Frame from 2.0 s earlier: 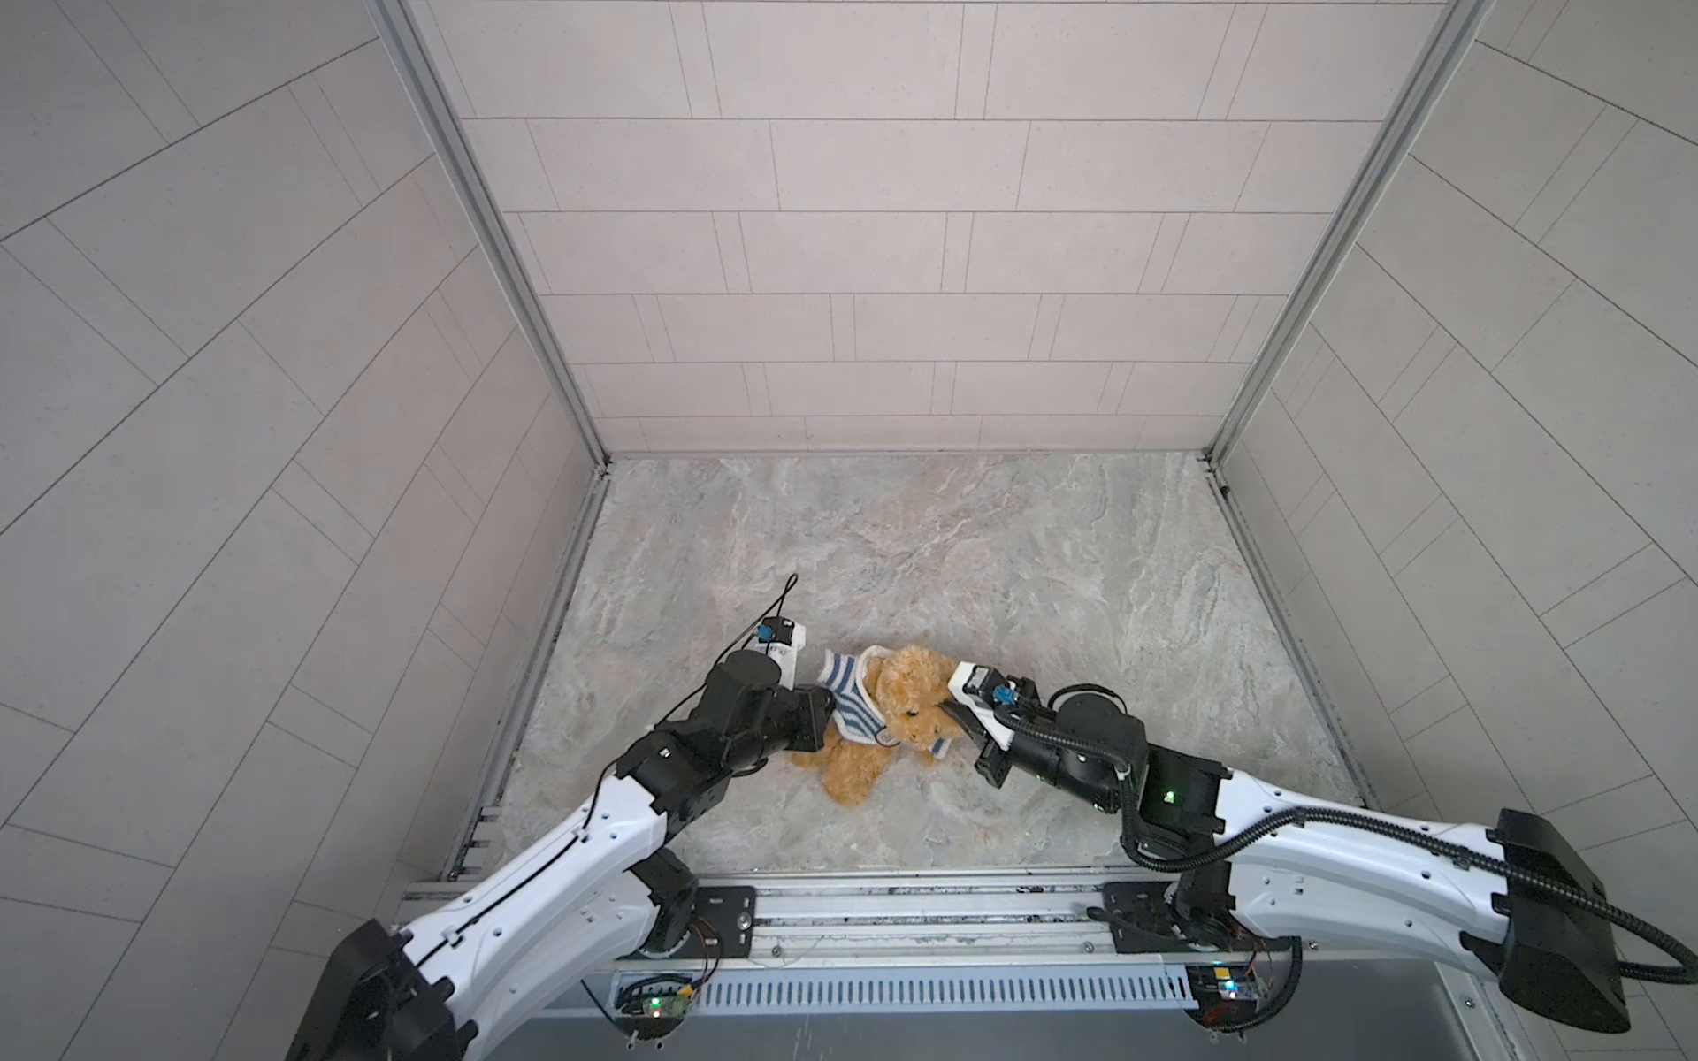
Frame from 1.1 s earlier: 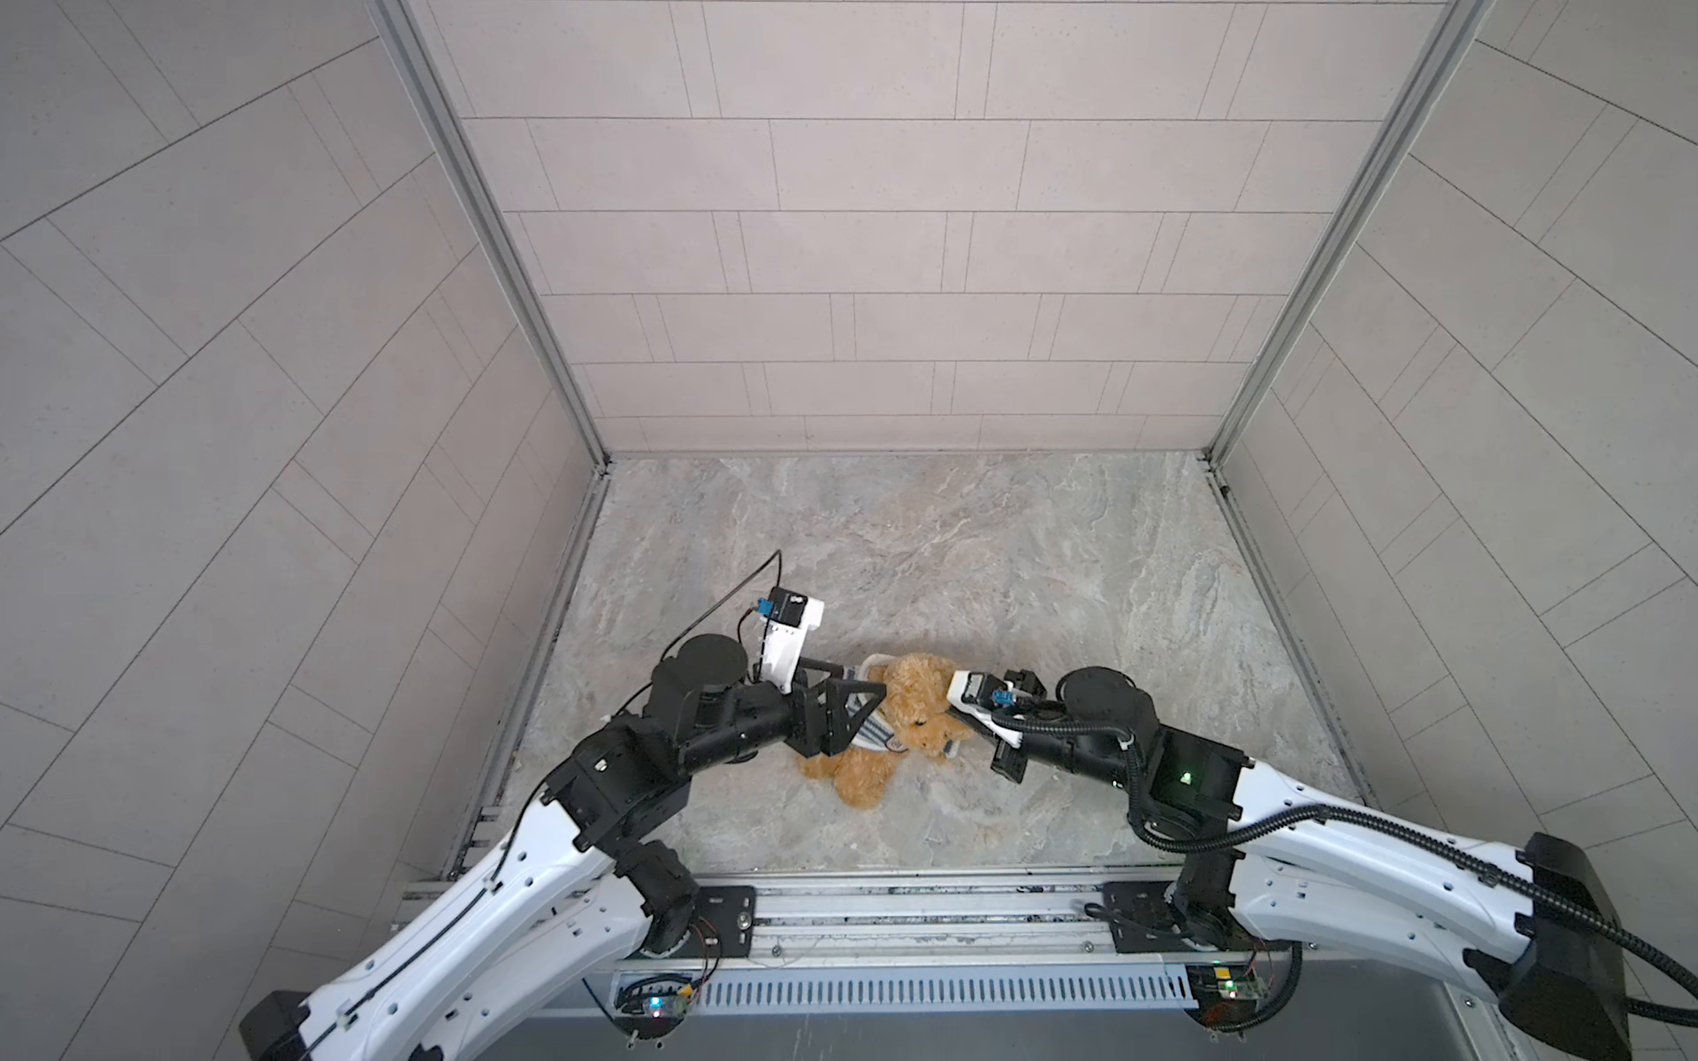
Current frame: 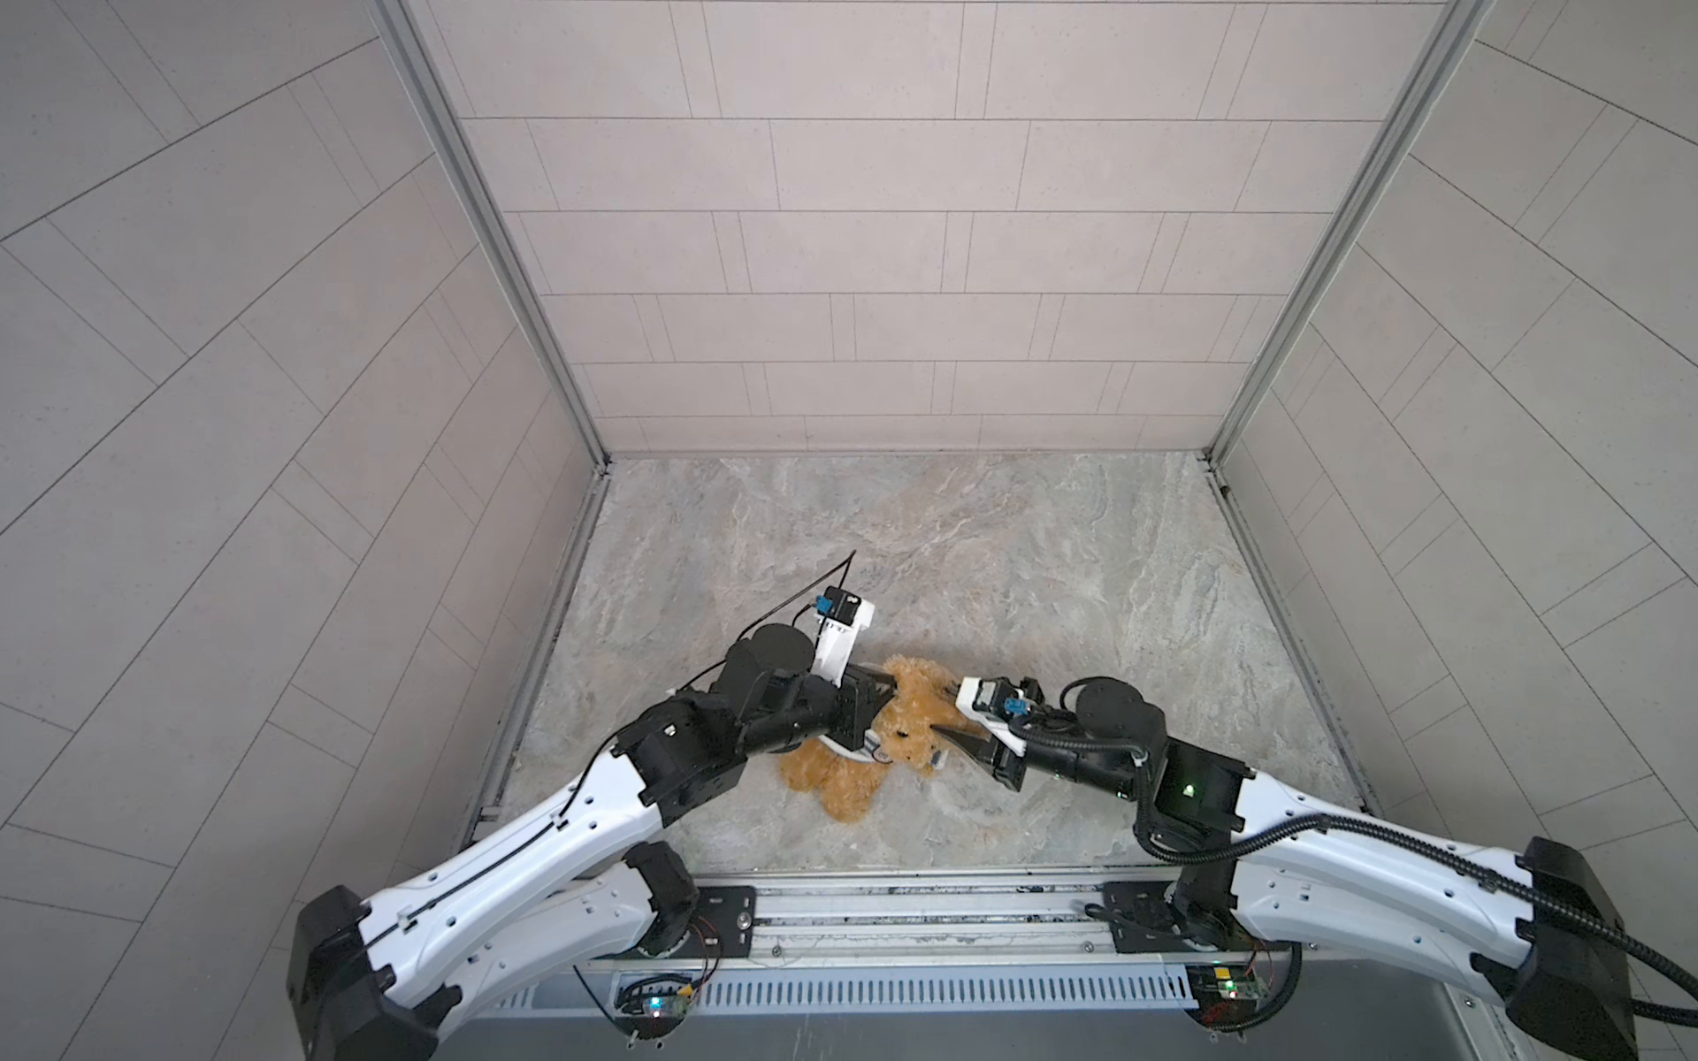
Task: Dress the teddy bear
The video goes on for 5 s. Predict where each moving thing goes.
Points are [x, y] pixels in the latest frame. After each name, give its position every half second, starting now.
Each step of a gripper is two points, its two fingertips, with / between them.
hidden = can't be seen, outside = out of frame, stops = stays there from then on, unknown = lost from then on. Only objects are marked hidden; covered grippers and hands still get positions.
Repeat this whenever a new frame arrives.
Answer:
brown teddy bear: [873, 729] [873, 729] [873, 729] [885, 731] [901, 734] [910, 735] [913, 732] [910, 735] [912, 731] [914, 727] [921, 717]
blue and white striped sweater: [862, 727] [857, 727] [857, 727] [871, 732] [889, 738] [902, 737] [907, 737] [897, 740] [902, 732] [907, 724] [920, 706]
right gripper: [931, 727]/[950, 690] [952, 735]/[974, 687] [963, 721]/[976, 705] [964, 711]/[972, 699] [961, 701]/[968, 687] [966, 698]/[971, 682] [974, 700]/[979, 682] [966, 695]/[971, 679] [968, 695]/[979, 676] [970, 695]/[987, 673] [972, 707]/[991, 685]

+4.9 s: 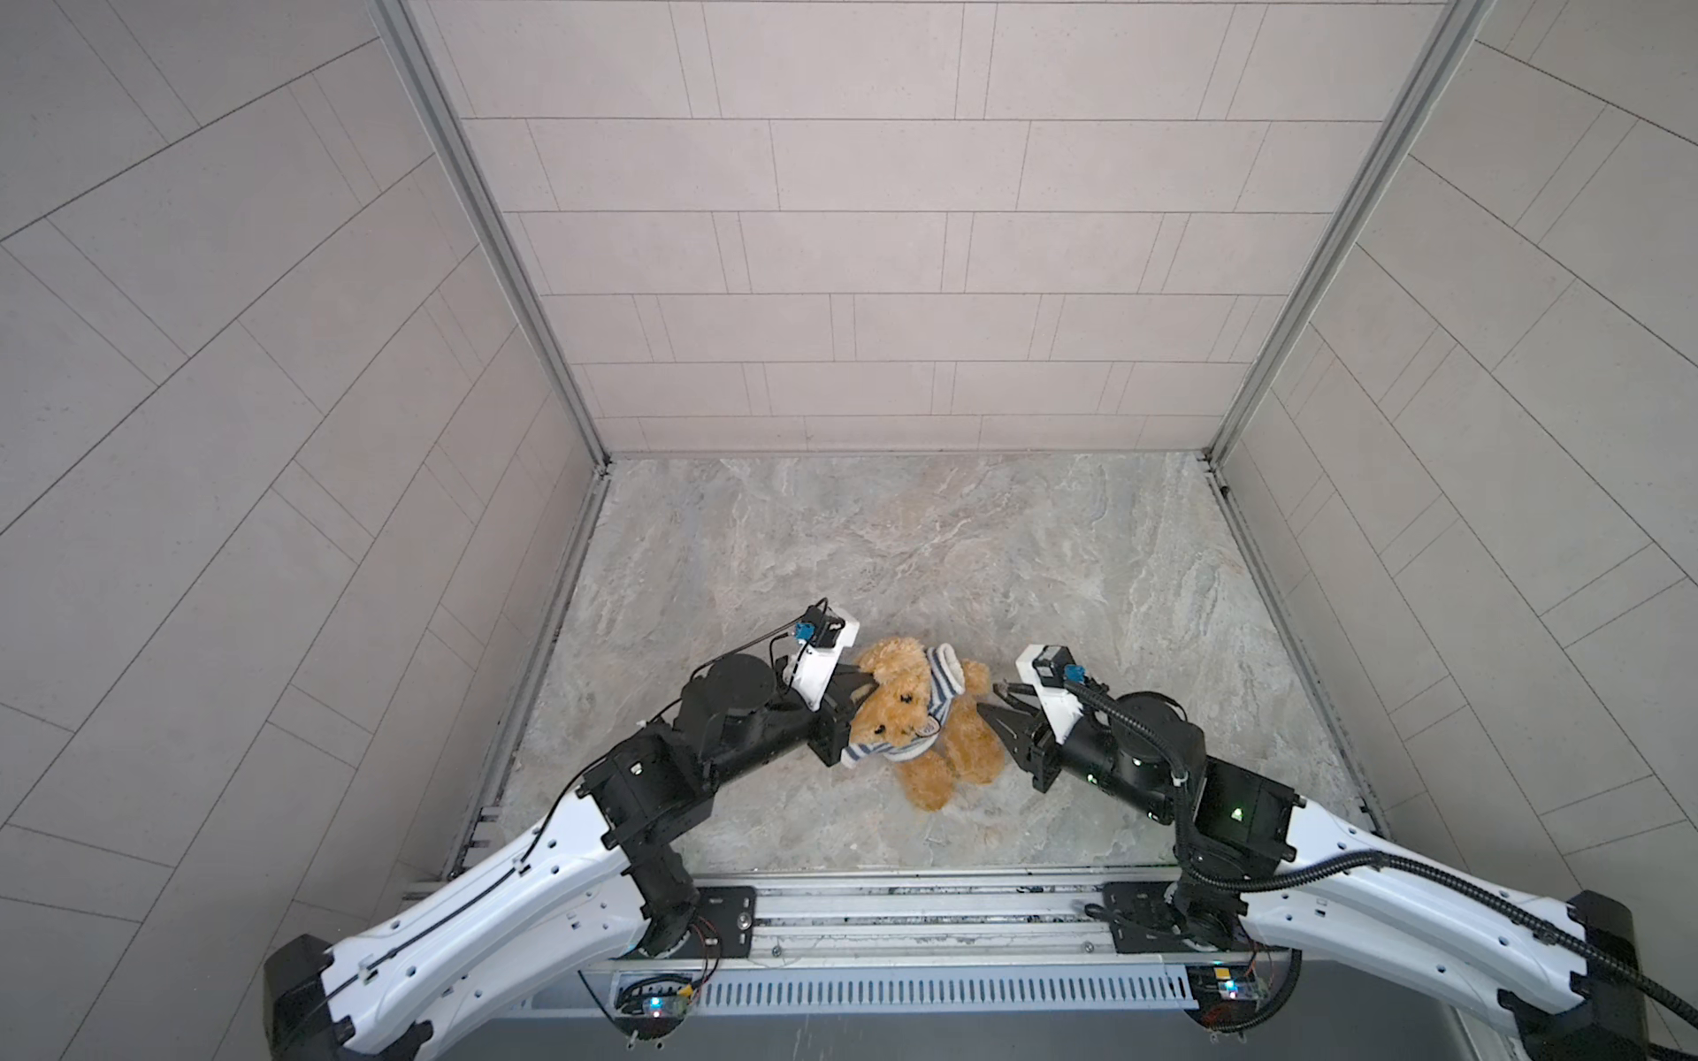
blue and white striped sweater: [918, 708] [931, 690] [932, 685] [934, 676] [931, 672] [952, 676] [951, 676] [937, 677] [933, 685] [928, 693] [926, 706]
left gripper: [878, 679]/[873, 690] [868, 676]/[873, 687] [866, 679]/[874, 687] [867, 679]/[875, 687] [865, 681]/[873, 689] [856, 686]/[864, 694] [859, 687]/[865, 697] [871, 698]/[875, 710] [901, 734]/[898, 749] [928, 767]/[920, 786] [923, 780]/[913, 804]
right gripper: [976, 706]/[995, 684] [947, 714]/[968, 692] [940, 698]/[966, 682] [945, 679]/[965, 666] [945, 674]/[961, 663] [993, 658]/[1002, 649] [991, 662]/[999, 654] [978, 658]/[990, 650] [997, 653]/[1017, 643] [1010, 647]/[1039, 636] [952, 639]/[982, 623]

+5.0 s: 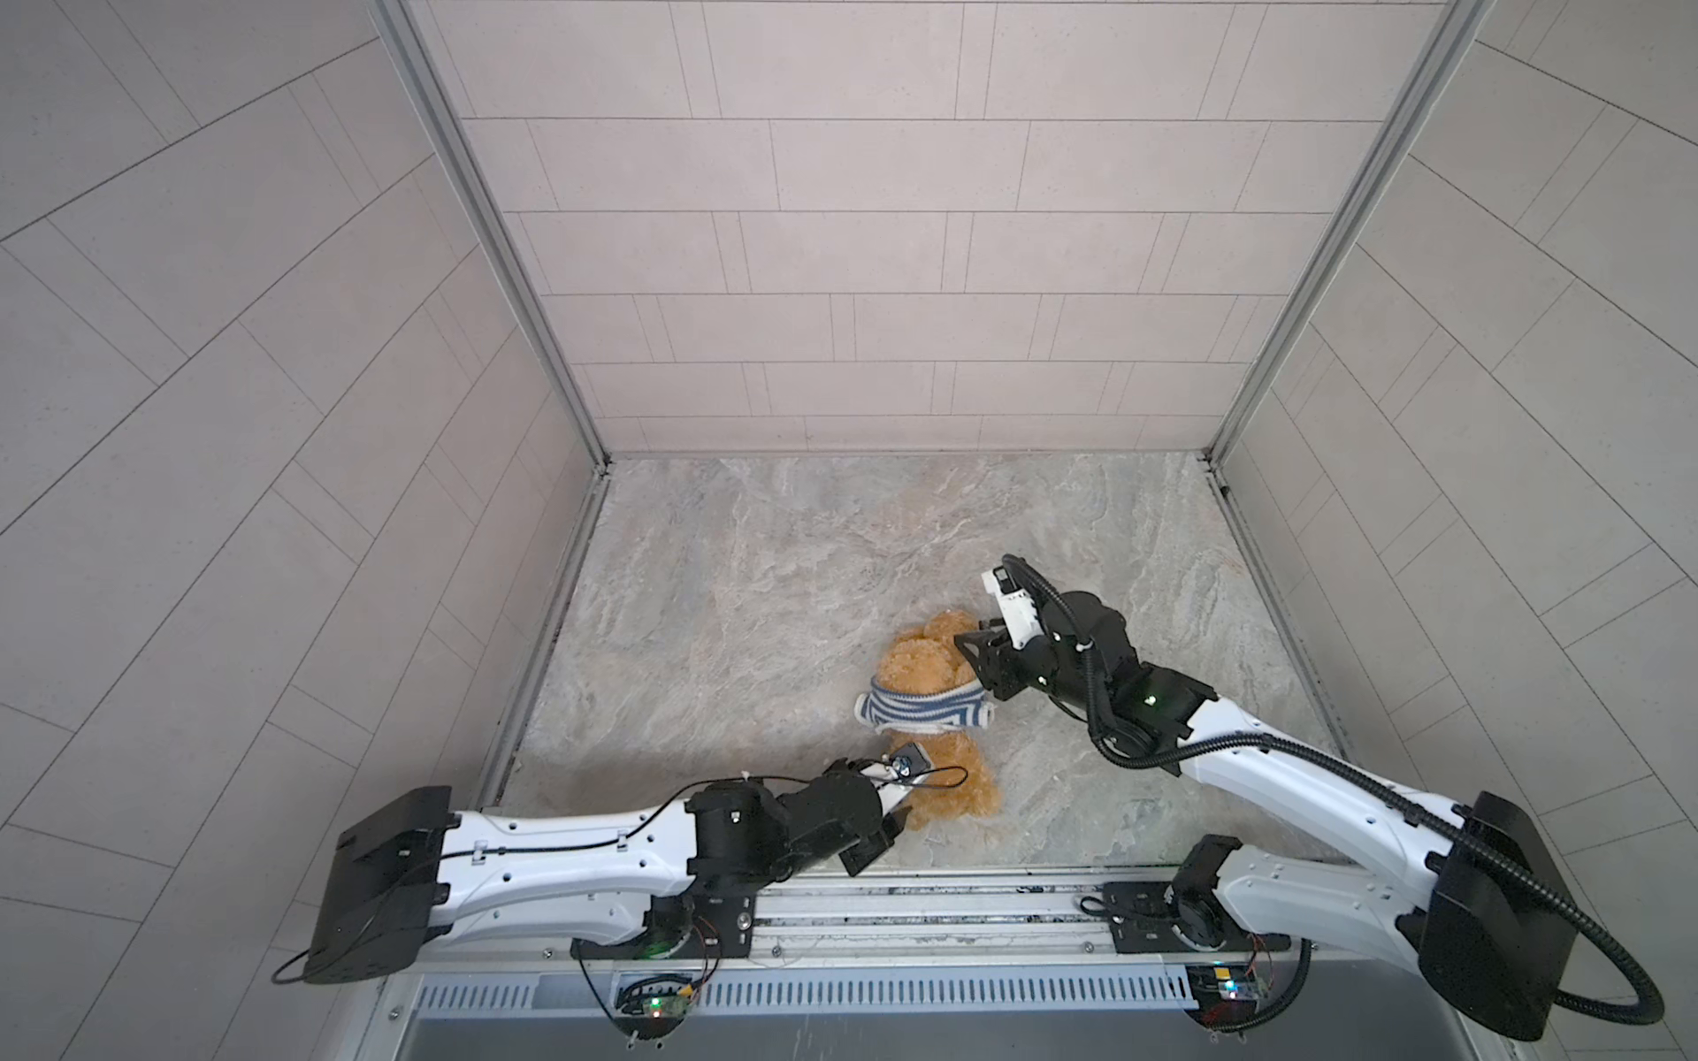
brown teddy bear: [934, 719] [934, 719] [931, 719] [935, 711] [926, 712] [926, 706] [938, 700] [929, 695] [914, 691] stops
blue and white striped sweater: [926, 706] [929, 706] [934, 706] [932, 694] [914, 695] [912, 692] [923, 681] [915, 680] [898, 685] stops
left gripper: [923, 780]/[913, 804] [899, 708]/[894, 724] [910, 703]/[902, 719] [904, 693]/[898, 711] [877, 691]/[872, 712] [881, 687]/[874, 708] [910, 666]/[902, 689] [906, 657]/[898, 678] [879, 656]/[871, 678] [870, 661]/[862, 683] [866, 667]/[858, 688]
right gripper: [952, 639]/[982, 623] [945, 708]/[974, 682] [939, 764]/[971, 745] [957, 742]/[979, 727] [970, 721]/[989, 709] [977, 710]/[996, 698] [970, 721]/[997, 705] [955, 723]/[974, 708] [956, 716]/[971, 702] [939, 726]/[961, 709] [932, 728]/[954, 709]

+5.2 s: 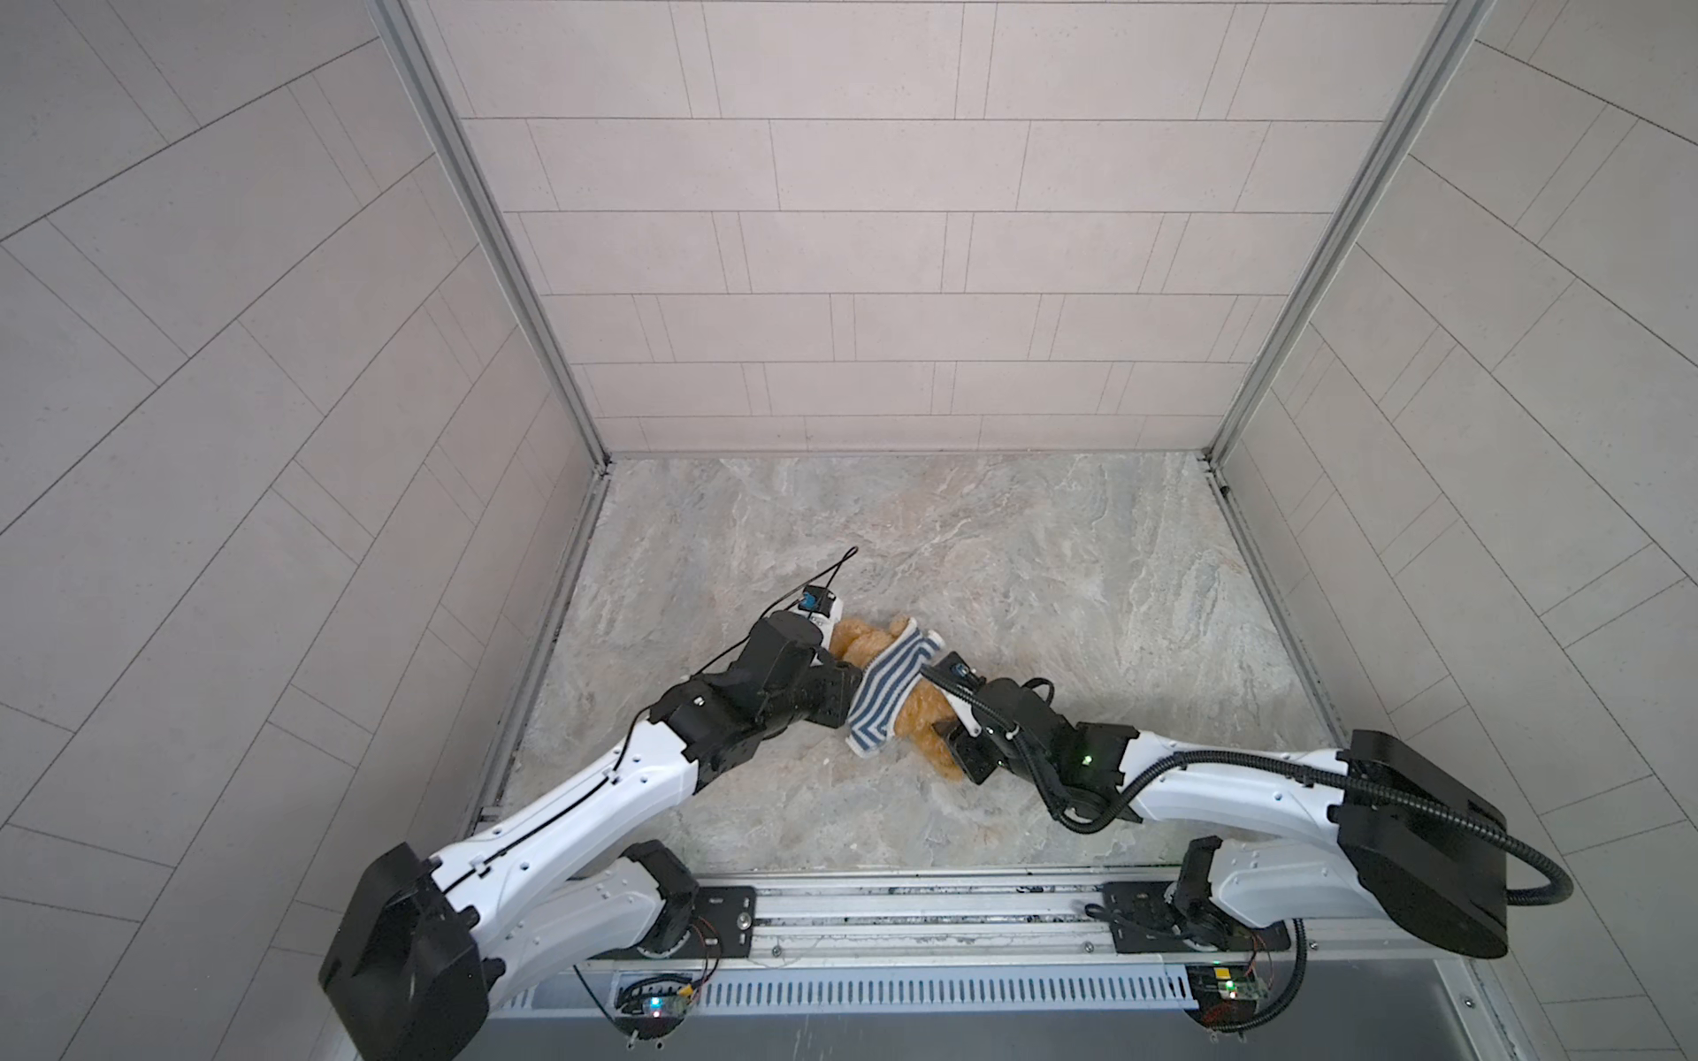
left gripper: [865, 668]/[857, 690] [862, 687]/[857, 708] [852, 686]/[848, 706] [843, 689]/[839, 707] [844, 695]/[838, 714] [863, 714]/[861, 736] [927, 749]/[930, 778] [969, 739]/[970, 773] [967, 677]/[956, 710] [965, 649]/[950, 679] [964, 638]/[950, 666]
right gripper: [931, 727]/[952, 708] [937, 719]/[955, 703] [939, 719]/[956, 703] [942, 721]/[958, 705] [938, 727]/[956, 710] [943, 719]/[969, 702] [976, 699]/[1011, 683] [1006, 699]/[1043, 683] [998, 715]/[1037, 693] [979, 723]/[1016, 700] [952, 725]/[984, 703]

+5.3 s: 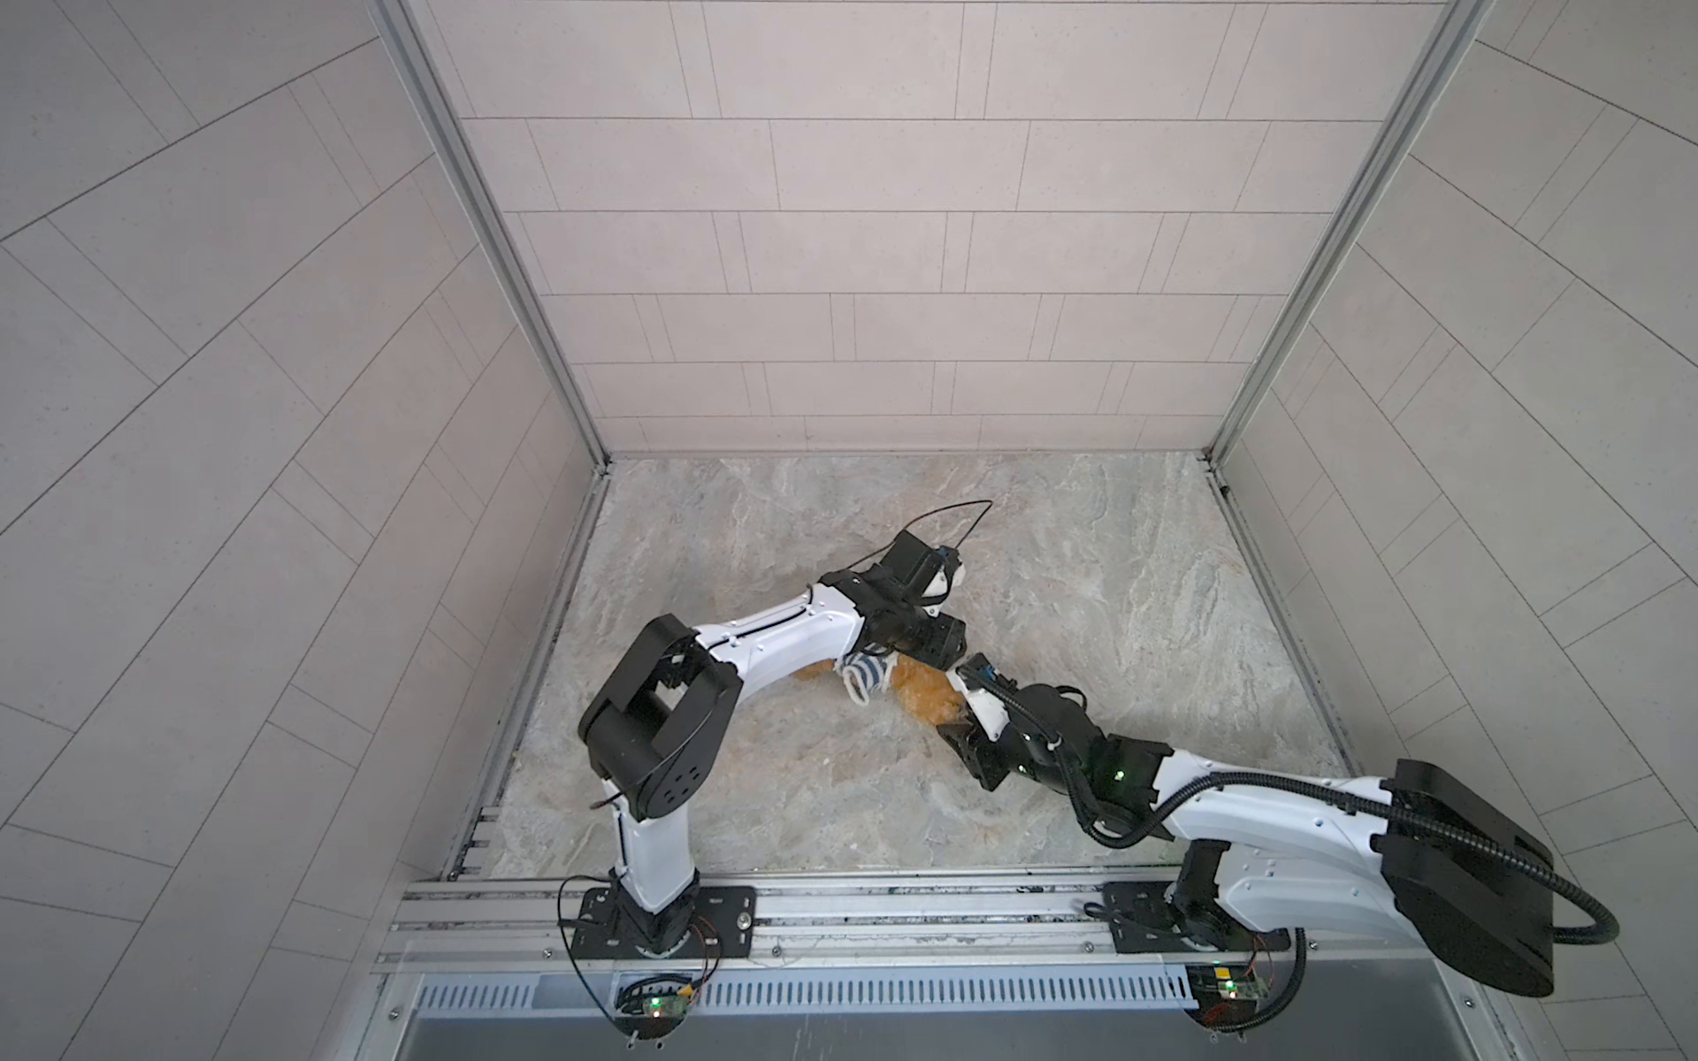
brown teddy bear: [886, 666] [888, 672] [913, 700] [923, 708] [931, 706] [935, 703] [929, 706] [929, 706] [934, 703] [931, 703] [916, 721]
blue and white striped sweater: [870, 660] [876, 662] [905, 671] [918, 687] [926, 690] [925, 697] [921, 706] [923, 708] [926, 706] [926, 703] [902, 712]
left gripper: [963, 631]/[950, 658] [952, 624]/[939, 651] [913, 613]/[899, 642] [865, 634]/[857, 655] [889, 613]/[881, 631] [880, 647]/[873, 666] [846, 687]/[844, 708] stops
right gripper: [937, 727]/[966, 706] [948, 715]/[967, 698] [952, 711]/[976, 698] [963, 714]/[984, 700] [984, 700]/[1003, 690] [1005, 680]/[1022, 671] [1003, 663]/[1022, 653] [995, 682]/[1037, 660] [987, 679]/[1029, 663] [990, 679]/[1016, 668] [979, 705]/[999, 694]

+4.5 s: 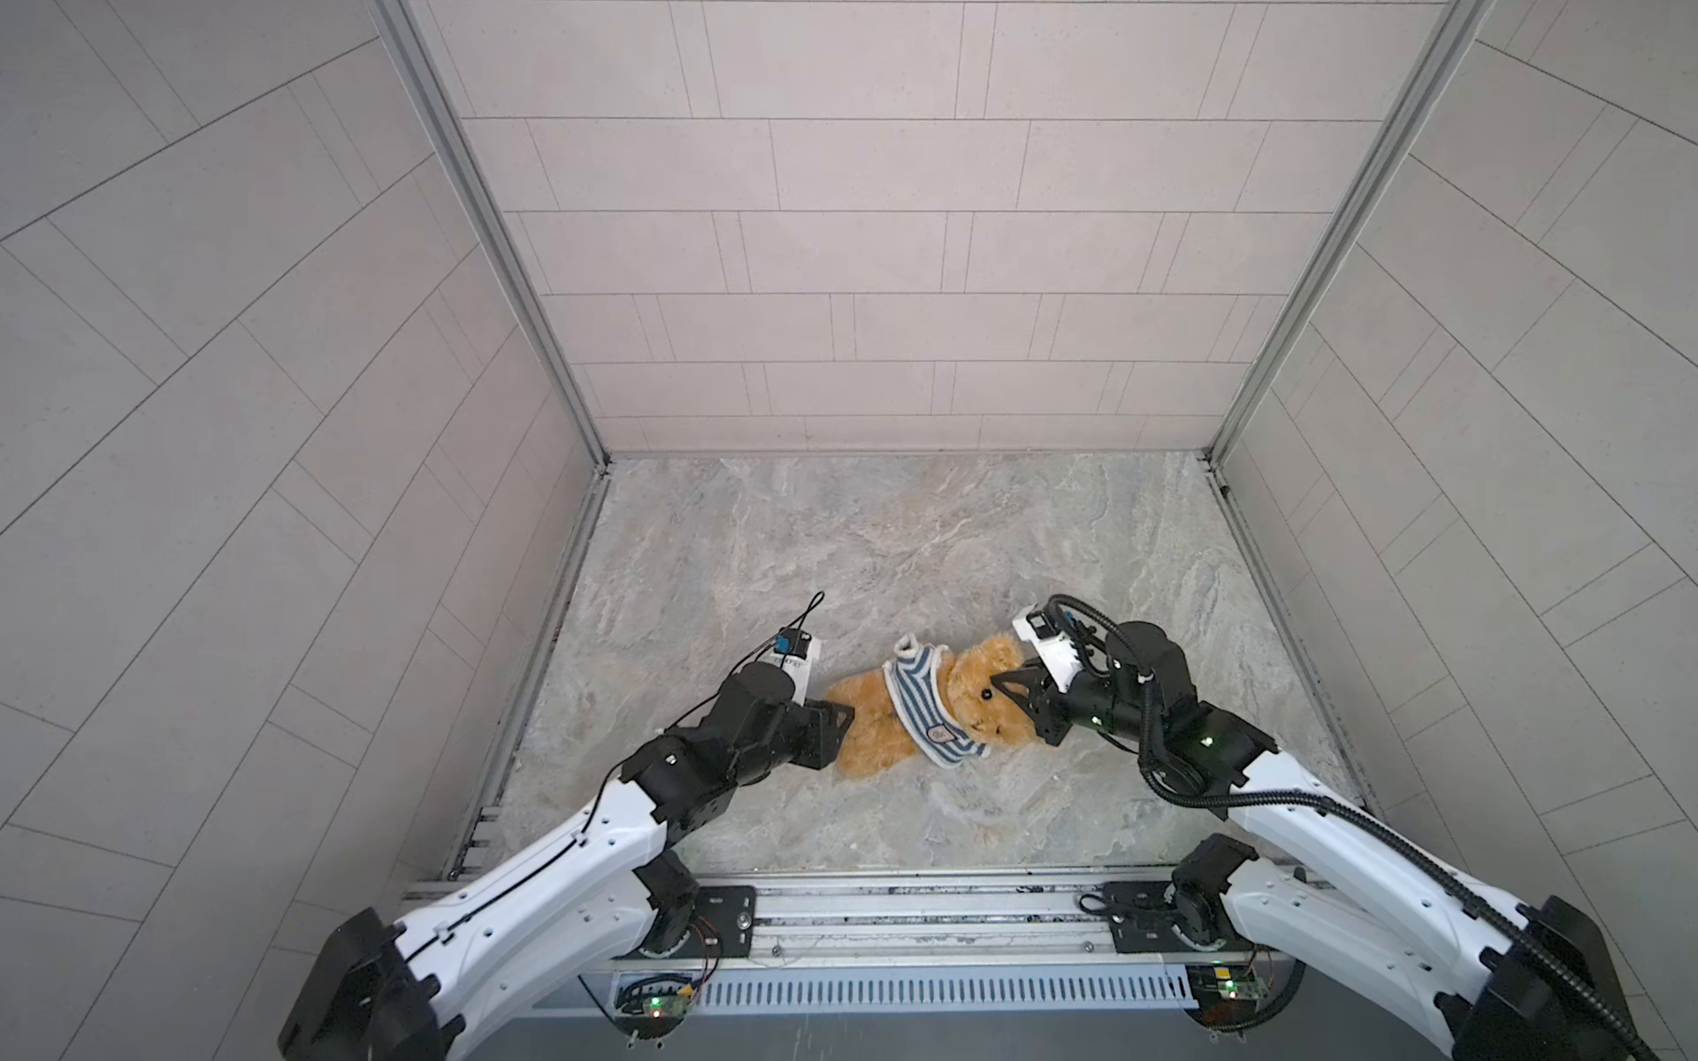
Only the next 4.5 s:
brown teddy bear: [931, 703] [916, 721] [908, 729] [905, 733] [906, 737] [907, 740] [908, 740] [910, 739] [905, 726] [890, 700]
blue and white striped sweater: [926, 703] [902, 712] [895, 717] [891, 720] [891, 724] [892, 727] [895, 729] [897, 728] [896, 718] [885, 700]
left gripper: [854, 708]/[846, 724] [850, 698]/[842, 717] [863, 710]/[854, 730] [873, 714]/[863, 735] [875, 717]/[864, 738] [878, 724]/[868, 745] [888, 739]/[878, 759] [895, 737]/[884, 758] [887, 725]/[878, 746] [858, 696]/[851, 717]
right gripper: [990, 679]/[1016, 668] [979, 705]/[999, 694] [980, 720]/[996, 707] [982, 728]/[998, 715] [987, 735]/[999, 720] [990, 740]/[1000, 724] [990, 740]/[1000, 724] [989, 736]/[1000, 721] [976, 720]/[994, 702] [942, 698]/[976, 669]

